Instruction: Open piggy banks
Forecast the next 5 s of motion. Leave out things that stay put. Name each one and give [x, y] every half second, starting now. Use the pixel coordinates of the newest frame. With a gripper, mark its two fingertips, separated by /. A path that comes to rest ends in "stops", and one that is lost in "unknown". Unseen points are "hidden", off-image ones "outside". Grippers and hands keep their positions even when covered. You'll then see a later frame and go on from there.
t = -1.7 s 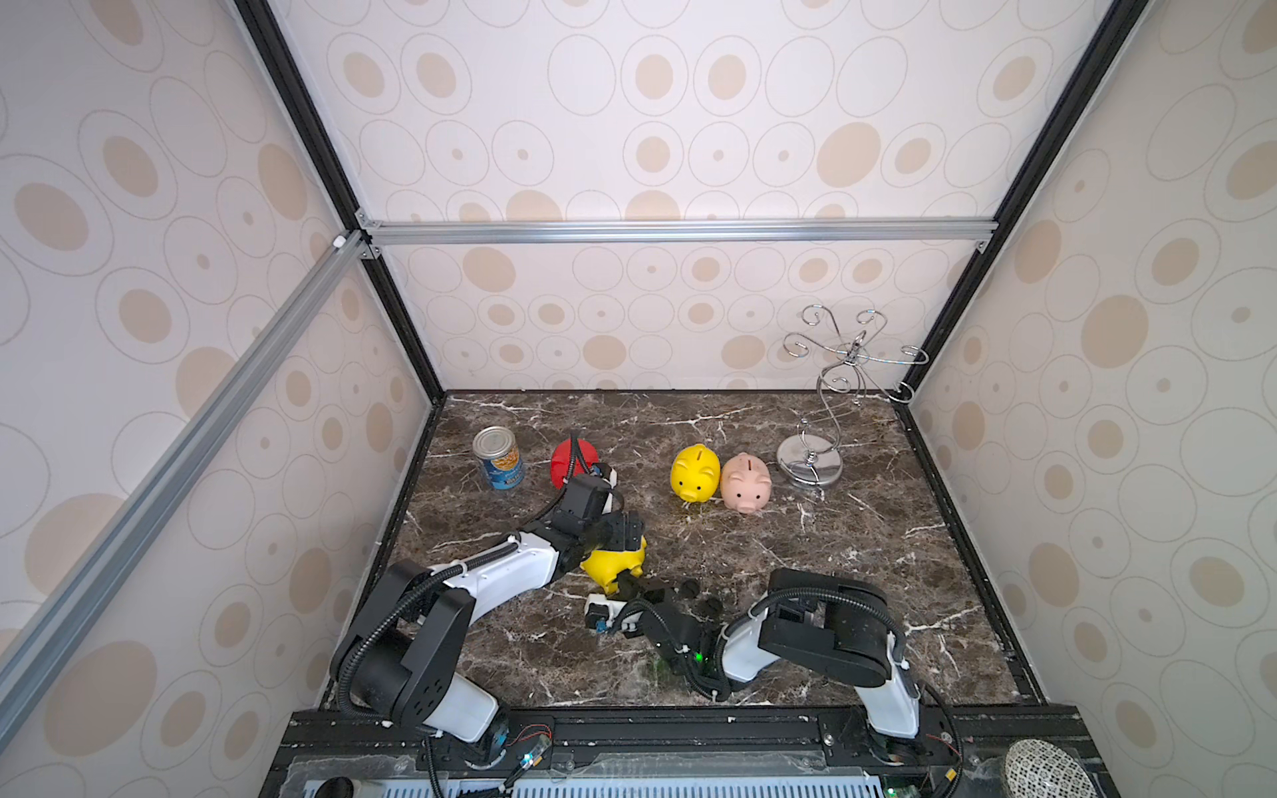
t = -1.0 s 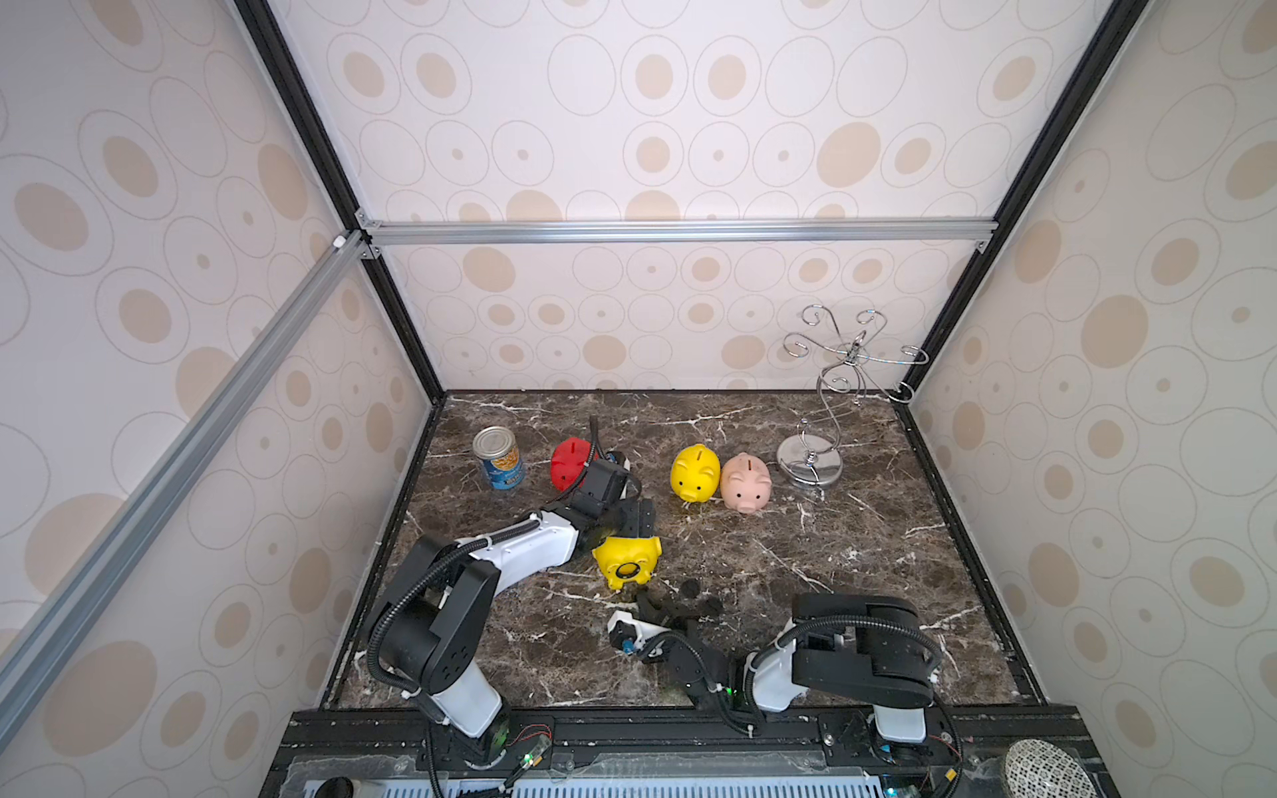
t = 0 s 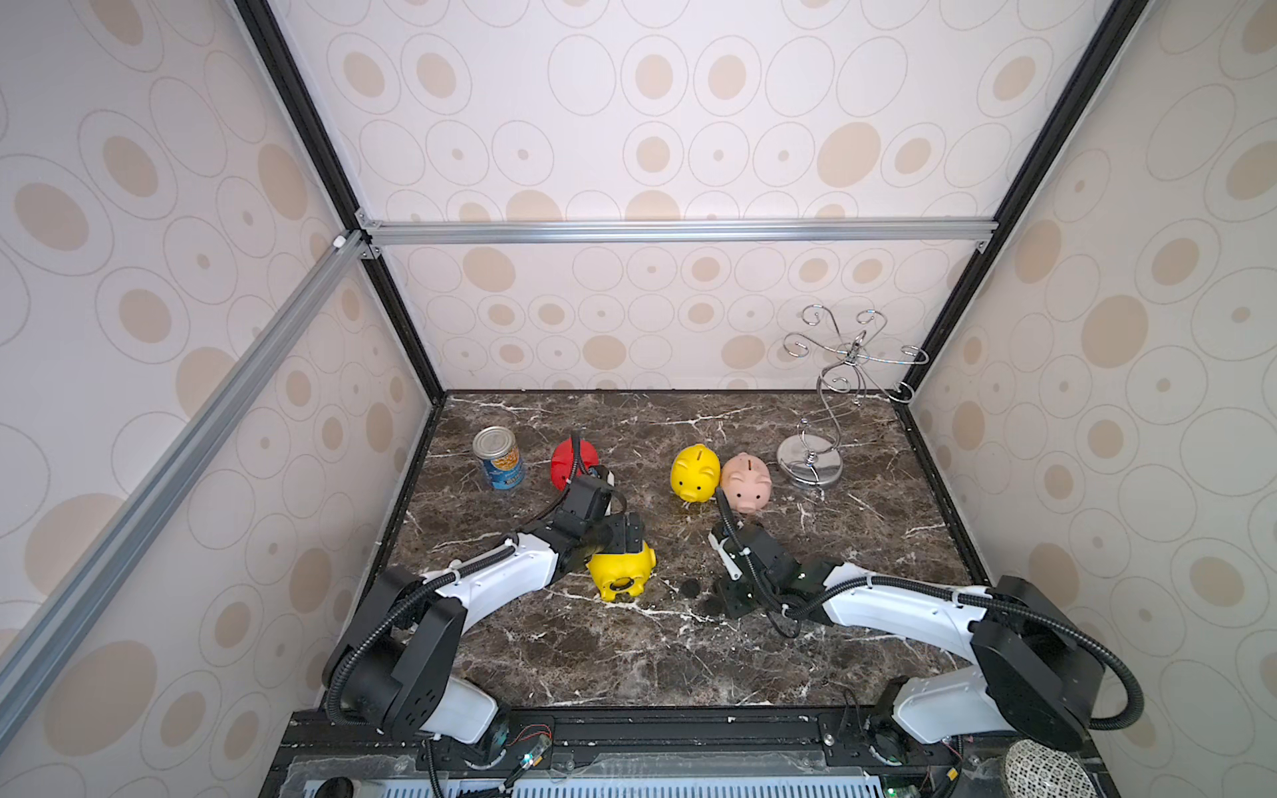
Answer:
robot's left gripper: [601, 530]/[644, 527] [599, 527]/[643, 524] [555, 533]/[598, 518] [553, 533]/[595, 517] [565, 532]/[607, 518] [601, 513]/[643, 507] [600, 503]/[641, 500] [589, 508]/[628, 503] [573, 516]/[612, 509] [570, 521]/[608, 512] [563, 526]/[600, 513]
robot's right gripper: [722, 587]/[722, 587] [722, 588]/[731, 584] [636, 599]/[659, 579] [652, 549]/[675, 534] [679, 524]/[702, 510] [682, 570]/[704, 557] [657, 598]/[671, 584] [637, 597]/[651, 577] [635, 580]/[642, 570] stops

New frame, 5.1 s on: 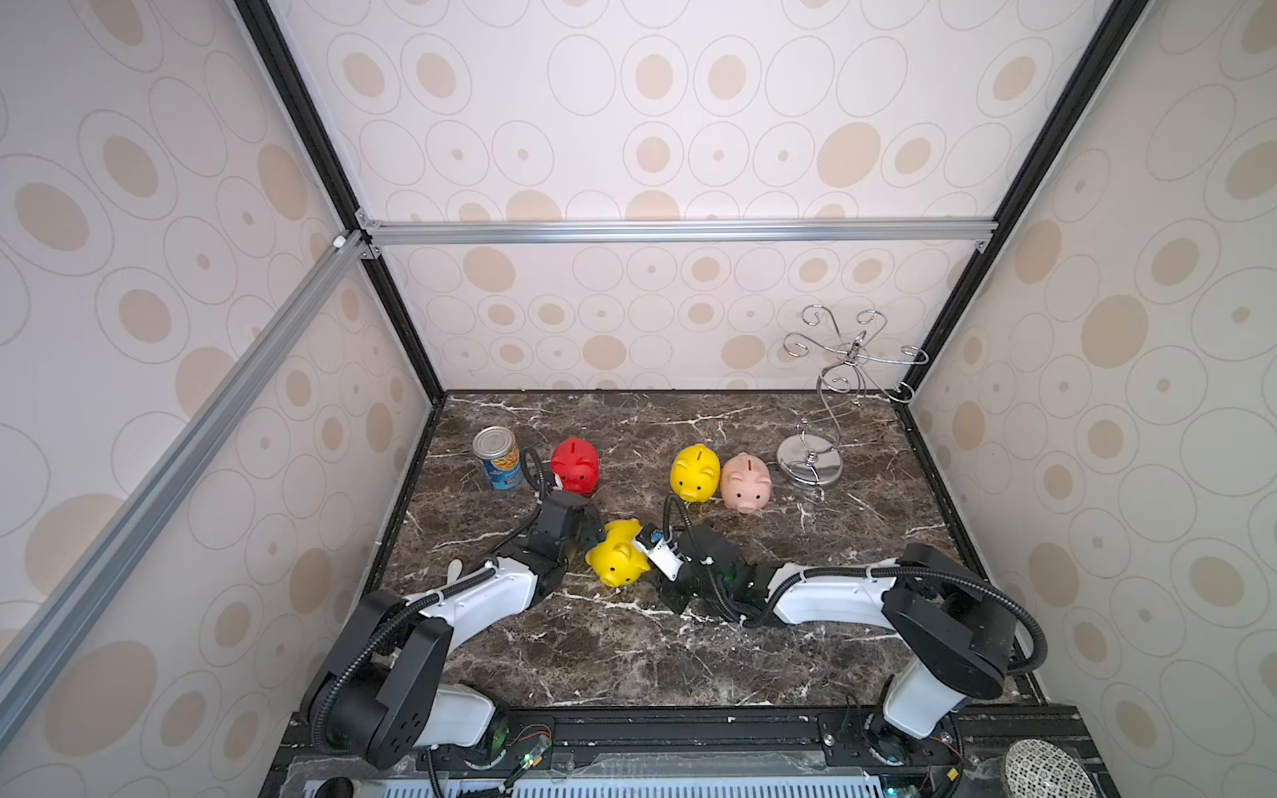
yellow piggy bank: [619, 555] [650, 570] [657, 572] [657, 570] [658, 569] [656, 569] [654, 569] [649, 569] [637, 575] [631, 575] [624, 577]
robot's left gripper: [562, 527]/[599, 514] [558, 551]/[596, 538] [557, 553]/[596, 540] [581, 519]/[621, 509] [604, 518]/[644, 512] [602, 523]/[641, 517] [592, 536]/[631, 530] [584, 538]/[625, 532] [573, 525]/[620, 517] [561, 555]/[602, 546] [556, 564]/[593, 554]
robot's right gripper: [641, 575]/[646, 567] [612, 549]/[618, 539] [616, 551]/[627, 532] [675, 595]/[685, 578] [682, 606]/[691, 591] [672, 606]/[681, 592] [666, 604]/[674, 591] [668, 596]/[672, 591] [666, 596]/[669, 591] [660, 593]/[664, 588] [656, 594]/[659, 588]

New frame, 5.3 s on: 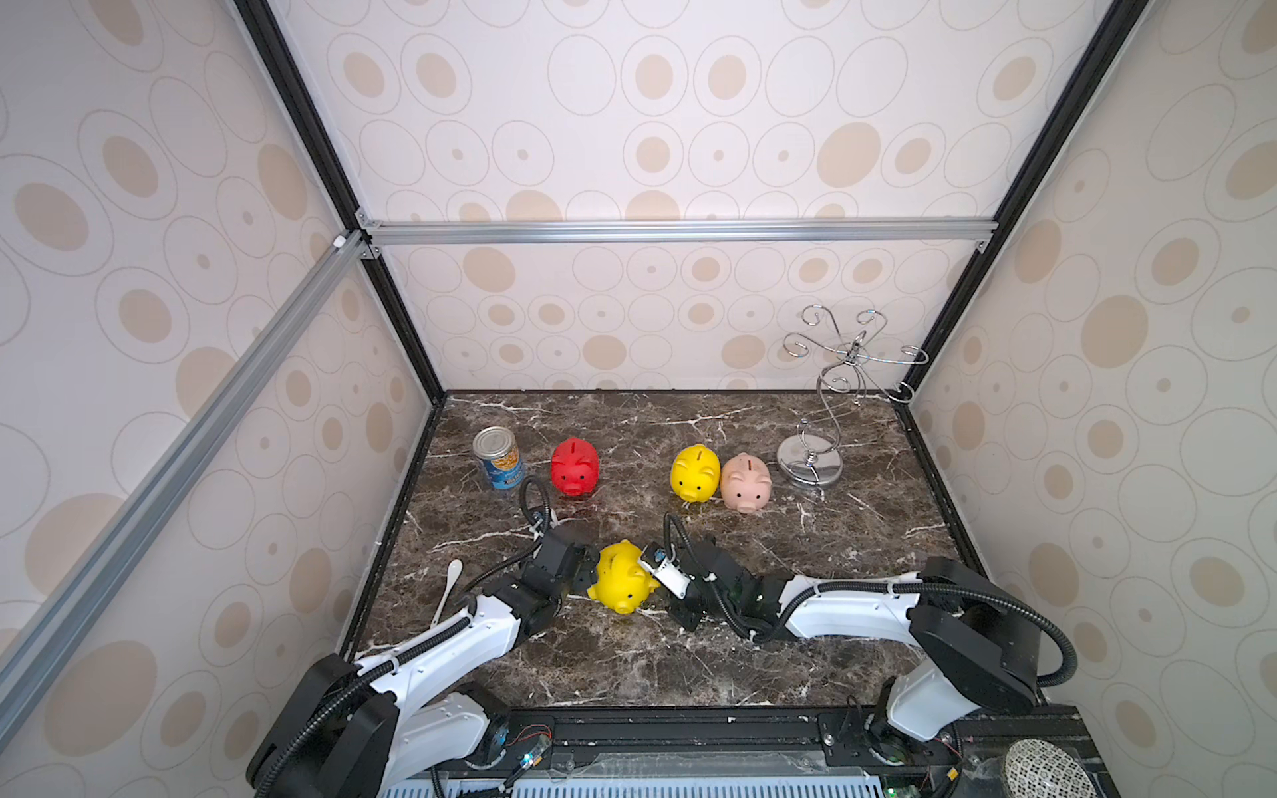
yellow piggy bank: [623, 577] [623, 581] [631, 573] [629, 565] [635, 501] [644, 475] stops
red piggy bank: [575, 467] [575, 467] [575, 467] [575, 467] [575, 467] [575, 467] [575, 467] [576, 467] [578, 485] [599, 542] [612, 573]
robot's left gripper: [555, 566]/[591, 555] [554, 587]/[590, 576] [555, 566]/[597, 553] [539, 543]/[583, 524] [538, 540]/[582, 522] [537, 530]/[582, 512] [538, 469]/[587, 452] [554, 448]/[597, 441] [560, 462]/[598, 457] [587, 528]/[628, 526] [575, 538]/[623, 526]
robot's right gripper: [656, 590]/[659, 585] [645, 582]/[649, 574] [634, 594]/[657, 556] [617, 577]/[649, 539] [622, 511]/[655, 492] [631, 490]/[670, 476] [631, 450]/[681, 432] [693, 523]/[733, 502] [706, 528]/[748, 506] [705, 526]/[746, 503] [683, 561]/[698, 543]

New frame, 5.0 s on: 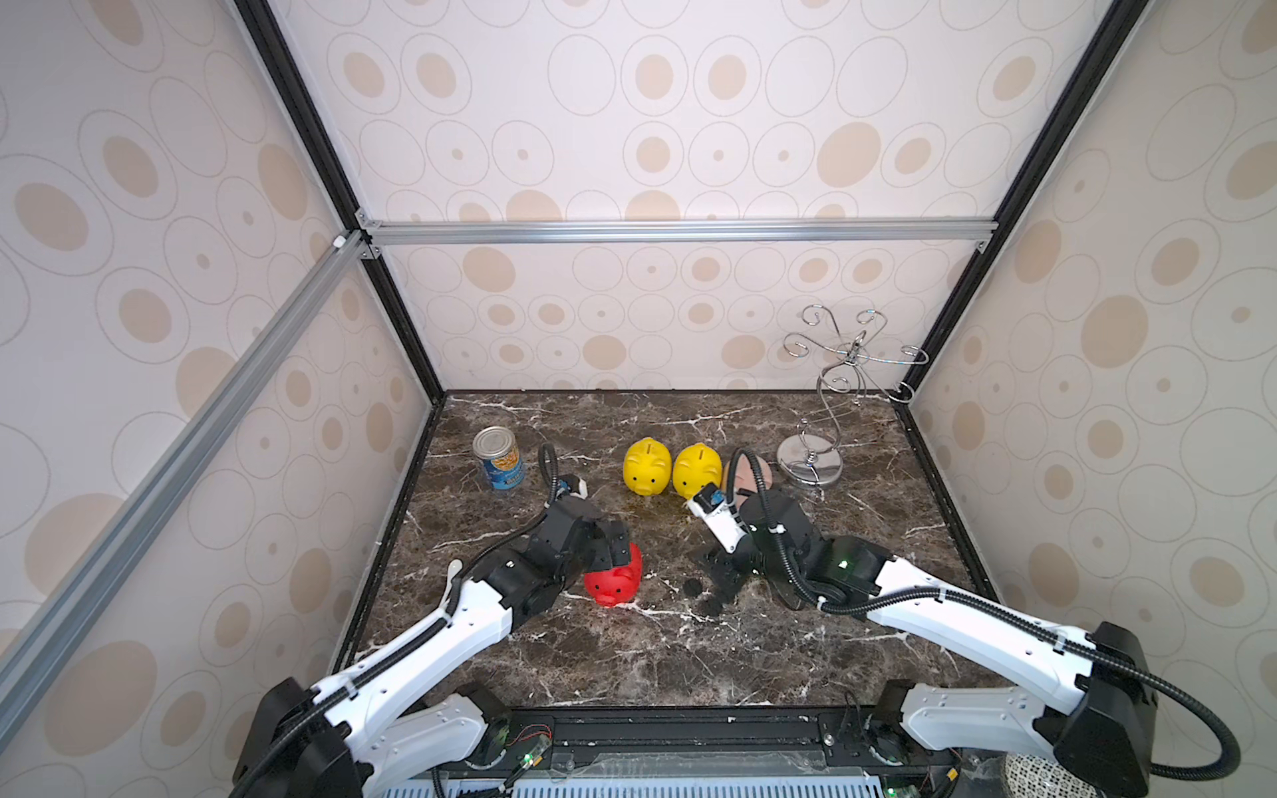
red piggy bank: [613, 573] [611, 573] [608, 573] [610, 572] [634, 565] [651, 562] stops
robot's left gripper: [578, 540]/[626, 529] [540, 556]/[587, 537] [533, 562]/[579, 541] [535, 563]/[582, 543] [549, 556]/[597, 540] [569, 537]/[617, 525] [594, 522]/[641, 516] [609, 527]/[655, 526] [614, 528]/[660, 527] [616, 539]/[661, 537] [623, 539]/[667, 536]
robot's right gripper: [687, 556]/[704, 536] [629, 590]/[638, 571] [615, 580]/[622, 564] [622, 576]/[625, 569] [668, 586]/[672, 580] [686, 567]/[692, 558] [688, 535]/[703, 520] [702, 550]/[717, 544] [680, 568]/[684, 569] stops

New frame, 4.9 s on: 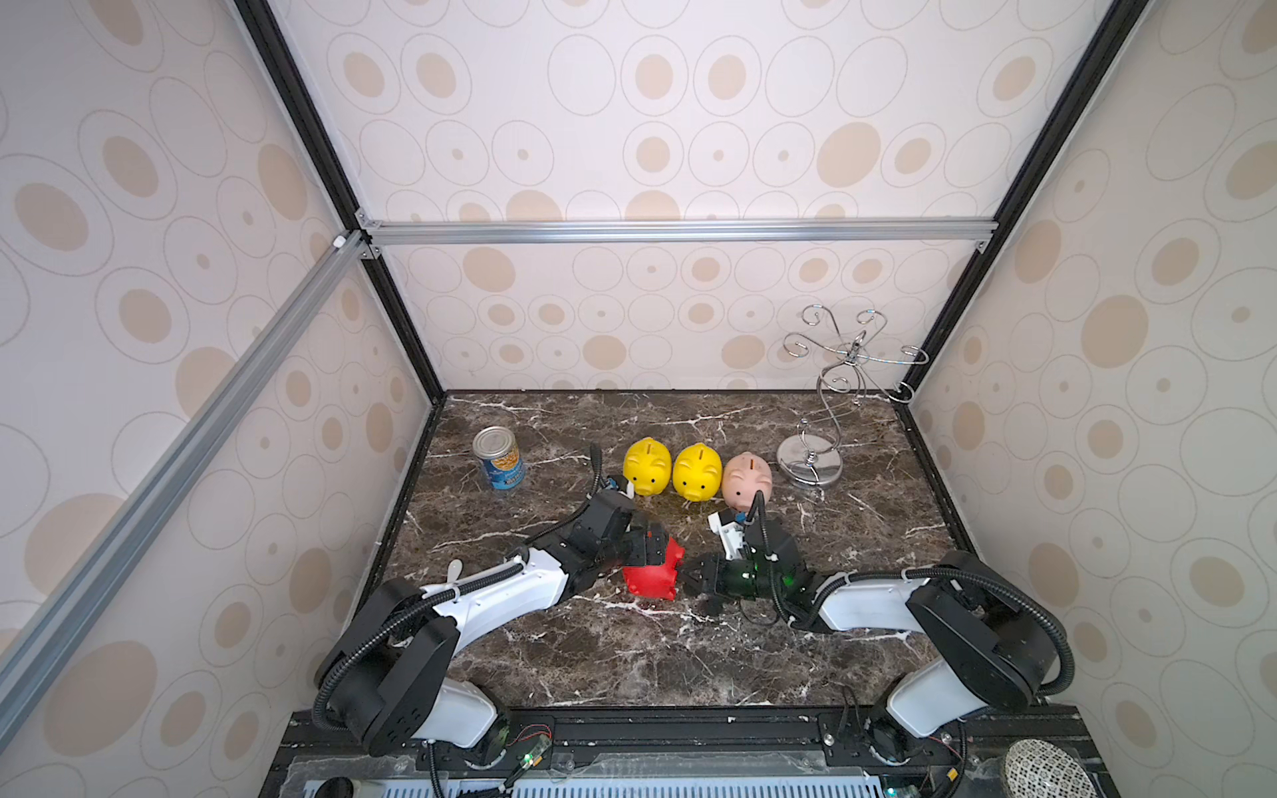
red piggy bank: [651, 567] [646, 570] [642, 574] [638, 577] [633, 578] [629, 579] [629, 580] [628, 580] [626, 579] [621, 581] [611, 587]
robot's left gripper: [623, 539]/[667, 536] [622, 542]/[665, 537] [616, 550]/[660, 543] [615, 553]/[656, 547] [617, 556]/[655, 553] [614, 557]/[649, 553] [617, 553]/[649, 552] [615, 548]/[651, 546] [580, 550]/[623, 541] [588, 549]/[631, 540] [580, 564]/[623, 556]
robot's right gripper: [676, 571]/[680, 573] [675, 573]/[678, 575] [671, 570]/[674, 572] [667, 582]/[670, 585] [656, 585]/[658, 587] [648, 583]/[650, 585] [646, 593]/[646, 594] [645, 596]/[645, 596] [646, 590]/[646, 590] stops

